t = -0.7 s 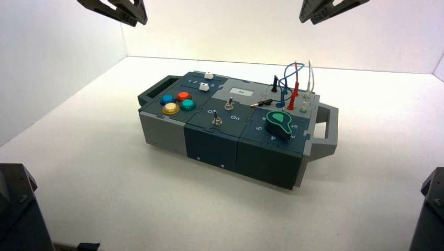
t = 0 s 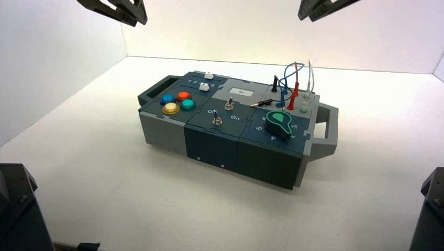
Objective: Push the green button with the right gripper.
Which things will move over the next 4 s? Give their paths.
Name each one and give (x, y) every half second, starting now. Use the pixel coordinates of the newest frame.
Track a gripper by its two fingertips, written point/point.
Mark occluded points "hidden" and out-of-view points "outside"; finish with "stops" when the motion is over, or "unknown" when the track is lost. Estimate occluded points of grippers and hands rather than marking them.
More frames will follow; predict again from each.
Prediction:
left gripper: (134, 26)/(145, 24) (120, 25)/(131, 23) (107, 24)/(117, 22) (99, 22)/(110, 20) (94, 20)/(105, 18) (91, 19)/(102, 17) stops
right gripper: (301, 20)/(312, 21) (264, 31)/(270, 31) (230, 47)/(233, 48) (204, 76)/(207, 76) (192, 93)/(195, 94) (188, 99)/(191, 99) (186, 103)/(189, 103) stops

